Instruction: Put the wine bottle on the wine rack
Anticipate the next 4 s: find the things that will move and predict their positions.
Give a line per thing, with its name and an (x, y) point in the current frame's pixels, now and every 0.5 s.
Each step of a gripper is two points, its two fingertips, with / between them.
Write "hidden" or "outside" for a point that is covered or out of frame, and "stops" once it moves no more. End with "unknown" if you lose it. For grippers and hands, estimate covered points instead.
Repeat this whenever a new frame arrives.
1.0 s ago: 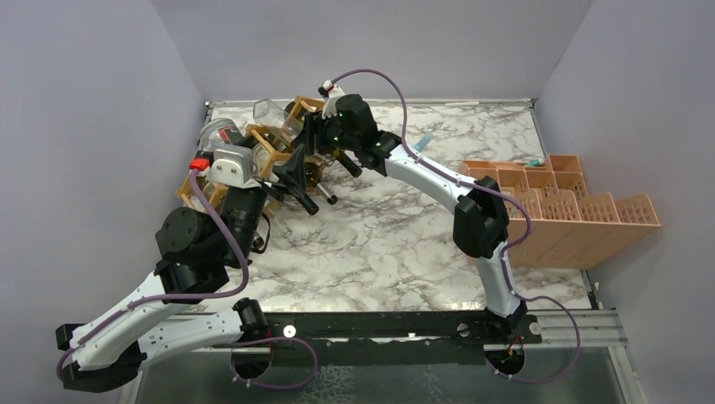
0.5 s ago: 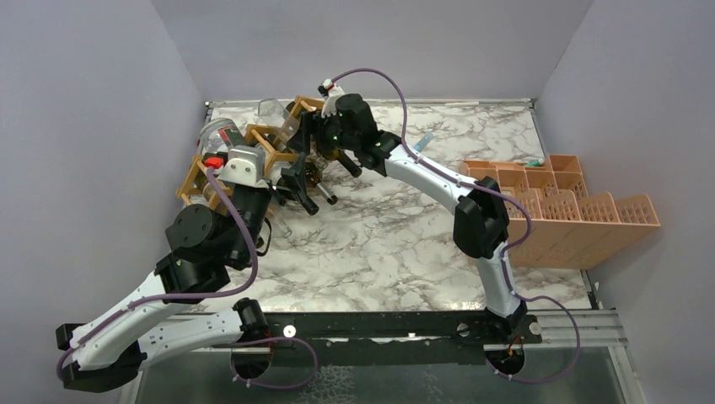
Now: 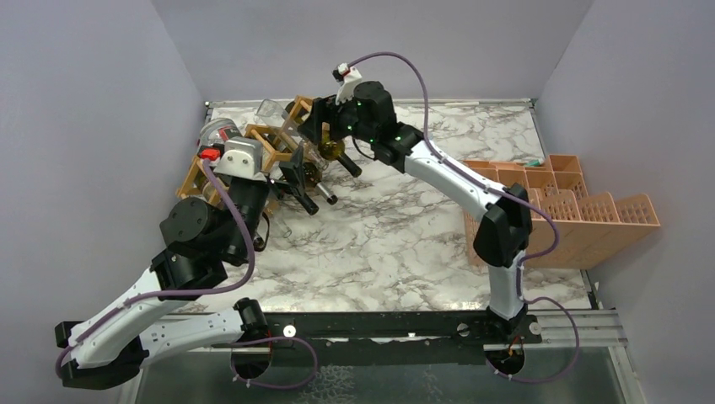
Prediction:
robot's left gripper: (253, 136)/(302, 147) (227, 123)/(279, 131) (230, 125)/(282, 134) (227, 126)/(279, 135) (228, 128)/(280, 136) (229, 129)/(281, 137) (230, 130)/(281, 138) (228, 147)/(277, 155) (217, 180)/(259, 188)
robot's right gripper: (298, 132)/(321, 122) (268, 191)/(285, 174) (251, 205)/(268, 192) (247, 204)/(261, 194) (252, 204)/(260, 199) (258, 201)/(268, 196) (263, 218)/(283, 207) (304, 217)/(327, 201) (391, 203)/(423, 194)

